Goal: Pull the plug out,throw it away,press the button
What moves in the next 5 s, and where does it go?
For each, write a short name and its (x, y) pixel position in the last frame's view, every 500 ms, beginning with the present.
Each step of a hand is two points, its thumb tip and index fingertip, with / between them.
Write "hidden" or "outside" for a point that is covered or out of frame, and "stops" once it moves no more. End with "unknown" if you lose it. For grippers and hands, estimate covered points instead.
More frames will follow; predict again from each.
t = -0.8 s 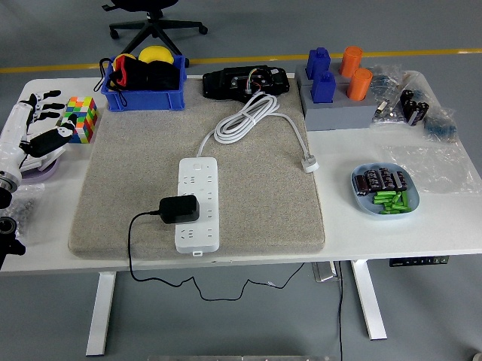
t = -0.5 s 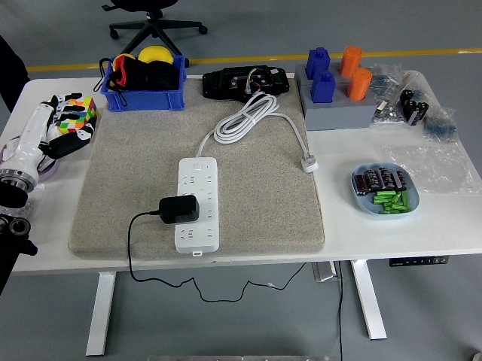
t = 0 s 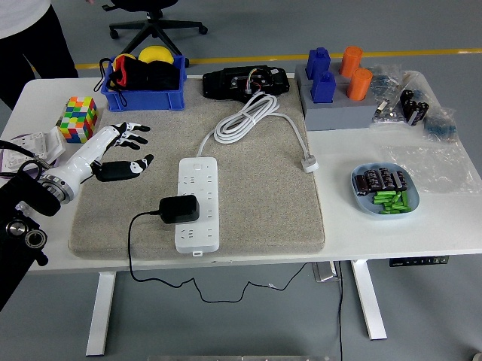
black power adapter plug: (178, 209) (178, 209) (178, 209) (178, 209) (184, 201) (163, 183) (149, 183) (143, 183) stops
white and black robot hand: (151, 156)/(148, 141) (171, 217)/(182, 174) (179, 220)/(188, 184) (186, 223)/(193, 196) (192, 214)/(197, 187) (171, 192)/(173, 168) (158, 191)/(158, 168) (159, 185)/(161, 144) (188, 175)/(193, 130) (196, 169)/(205, 156) (196, 171)/(205, 166)
human hand with watch on the right: outside (148, 14)/(155, 20) (163, 93)/(172, 103) (175, 156)/(186, 168) (176, 156)/(187, 168) (181, 148)/(188, 163) (188, 135)/(194, 156) stops
human hand on the left: outside outside outside (35, 34)/(32, 39) (35, 41)/(34, 47) (41, 46)/(39, 51) (42, 48)/(40, 53) (43, 49)/(41, 55) stops

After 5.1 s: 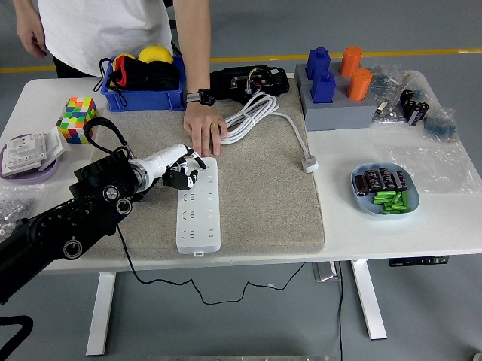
white and black robot hand: (196, 171)/(205, 168) (189, 170)/(199, 166) (190, 159)/(200, 154) (179, 126)/(189, 118) (133, 122)/(133, 101) (99, 128)/(84, 98) (89, 129)/(74, 98) (84, 129)/(68, 99) (82, 129)/(66, 99) stops
human hand with watch on the right: (188, 135)/(197, 156) (188, 135)/(197, 156) (188, 135)/(197, 156) (188, 133)/(197, 156) (29, 41)/(36, 55) outside outside outside outside outside outside

